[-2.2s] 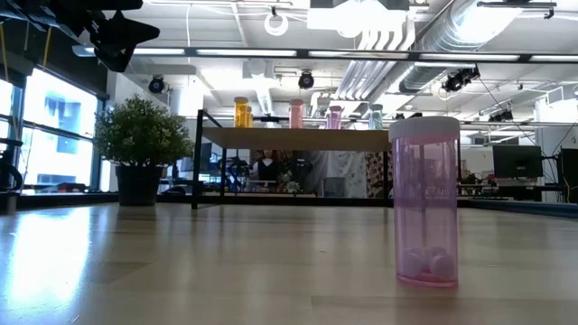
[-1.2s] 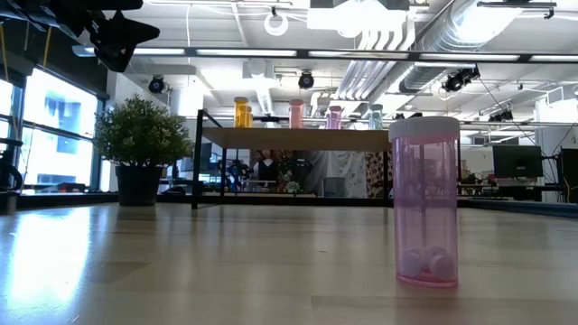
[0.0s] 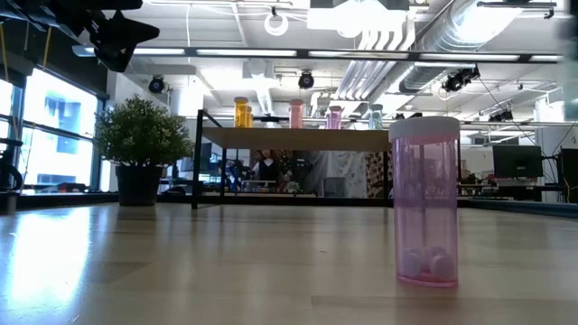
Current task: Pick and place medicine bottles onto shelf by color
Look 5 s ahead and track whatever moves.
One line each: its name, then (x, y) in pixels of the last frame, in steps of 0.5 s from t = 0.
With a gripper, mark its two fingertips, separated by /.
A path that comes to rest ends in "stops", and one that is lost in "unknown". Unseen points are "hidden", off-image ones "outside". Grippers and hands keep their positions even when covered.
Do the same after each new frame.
teal pill bottle: (574, 70) (423, 30) (376, 32) (388, 45) (405, 74) (395, 92) (386, 95) (385, 106) (384, 111) stops
robot's right gripper: outside outside/(406, 4) (373, 15)/(379, 22) (377, 29)/(382, 33) (405, 63)/(410, 66) (392, 86)/(398, 90) (384, 85)/(389, 89) (383, 100)/(389, 103) (381, 105)/(388, 107) stops

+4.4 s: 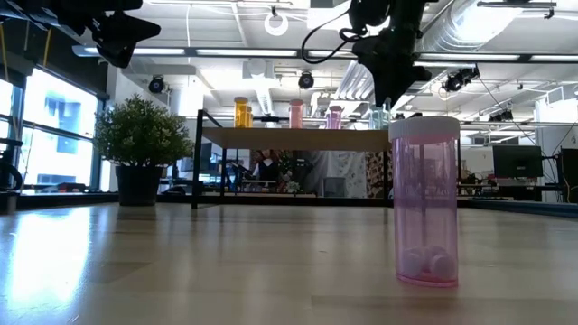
robot's right gripper: (380, 107)/(387, 110) (380, 107)/(387, 110) (378, 107)/(390, 111) (381, 98)/(393, 102) (369, 84)/(380, 88) (363, 67)/(372, 71) (371, 96)/(379, 97) (374, 99)/(383, 100) (374, 104)/(382, 104) stops

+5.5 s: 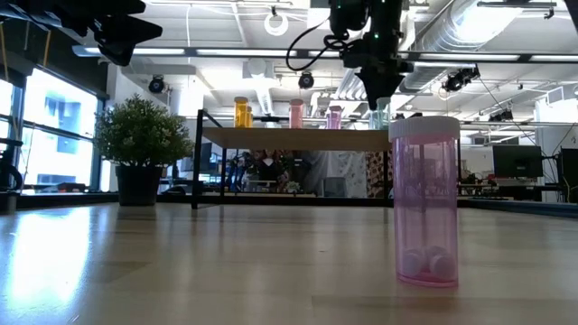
robot's right gripper: (374, 110)/(383, 110) (375, 112)/(383, 111) (374, 112)/(382, 110) (373, 111)/(381, 109) (373, 111)/(381, 110) (370, 104)/(379, 102) (370, 68)/(378, 66) (393, 60)/(401, 61) (431, 80)/(439, 90) (465, 56)/(466, 85) (468, 46)/(454, 88)

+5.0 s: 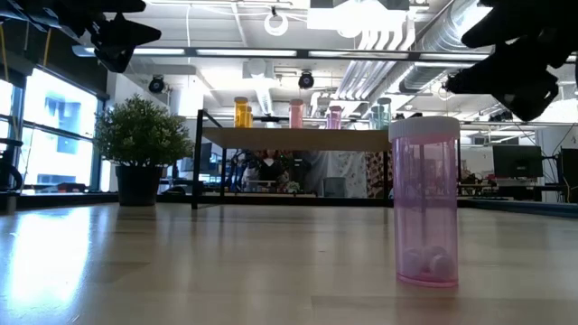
purple pill bottle: (425, 201) (425, 201) (425, 201) (422, 201) (417, 201) (397, 142) (377, 82) (359, 21) (353, 16) (340, 65) (337, 102)
robot's right gripper: (468, 46)/(454, 88) (487, 91)/(445, 124) (454, 126)/(419, 151) (431, 122)/(407, 150) (408, 151)/(390, 175) (404, 156)/(393, 172) (372, 51)/(369, 74) outside/(356, 10) outside/(353, 8) (332, 55)/(339, 60) (329, 97)/(337, 101)

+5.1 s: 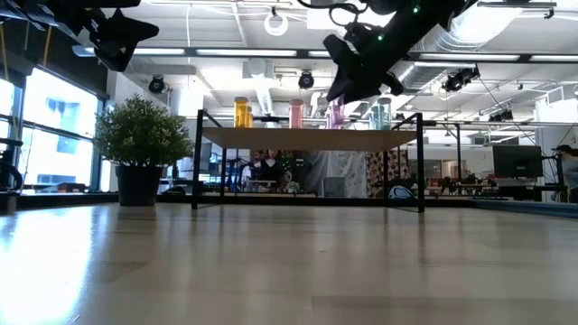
robot's left gripper: (159, 32)/(143, 8) (159, 32)/(143, 8) (159, 32)/(143, 8) (159, 32)/(143, 8) (159, 32)/(143, 8) (159, 32)/(143, 8) (159, 32)/(143, 8) (159, 32)/(143, 8) (152, 9)/outside (148, 44)/(134, 27) (144, 70)/(130, 55)
robot's right gripper: (328, 100)/(337, 104) (328, 106)/(337, 109) (328, 106)/(336, 110) (330, 107)/(338, 110) (329, 106)/(341, 111) (328, 105)/(340, 110) (326, 103)/(338, 108) (329, 92)/(341, 97) (336, 24)/(341, 35) (375, 36)/(375, 47) (417, 68)/(413, 79)

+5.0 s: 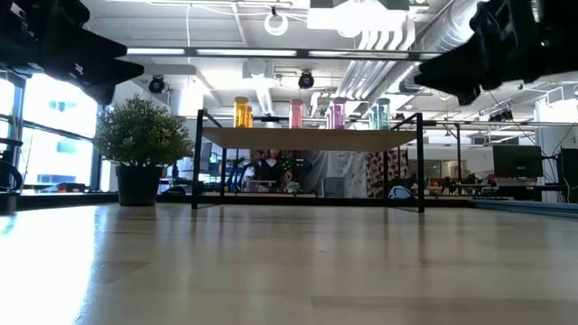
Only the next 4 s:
robot's right gripper: (417, 68)/(413, 79) (430, 79)/(425, 91) (440, 76)/(435, 86) (443, 89)/(439, 100) stops

